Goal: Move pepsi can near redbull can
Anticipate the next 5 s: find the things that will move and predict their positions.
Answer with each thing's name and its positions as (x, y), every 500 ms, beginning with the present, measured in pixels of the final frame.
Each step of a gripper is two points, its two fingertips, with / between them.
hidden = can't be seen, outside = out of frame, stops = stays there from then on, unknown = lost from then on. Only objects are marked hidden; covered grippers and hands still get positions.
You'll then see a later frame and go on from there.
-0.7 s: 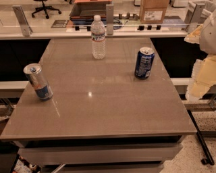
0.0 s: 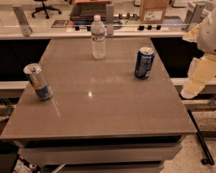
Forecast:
blue Pepsi can: (144, 63) (144, 63) (144, 63) (144, 63) (144, 63) (144, 63) (144, 63) (144, 63) (142, 64) (139, 65) (137, 64)
robot gripper: (184, 96)/(184, 38) (174, 91)/(184, 37) (163, 86)/(182, 40) (154, 82)/(178, 44) (146, 78)/(171, 44) (139, 74)/(163, 44) (134, 71)/(157, 46) (131, 69)/(151, 47) (131, 66)/(147, 50) (131, 63)/(144, 51) (130, 62)/(142, 50)

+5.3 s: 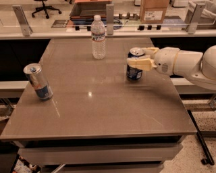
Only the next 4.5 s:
blue Pepsi can: (136, 64) (124, 62) (108, 65) (90, 71) (76, 79) (68, 83) (66, 85) (65, 85) (65, 84) (63, 86)
robot gripper: (128, 61)/(140, 50) (116, 59)/(129, 47) (98, 62)/(112, 50) (78, 68)/(93, 55) (63, 76)/(78, 61) (56, 81)/(70, 65) (54, 84)/(68, 68) (52, 84)/(67, 68) (52, 83)/(66, 67) (47, 92)/(72, 63)

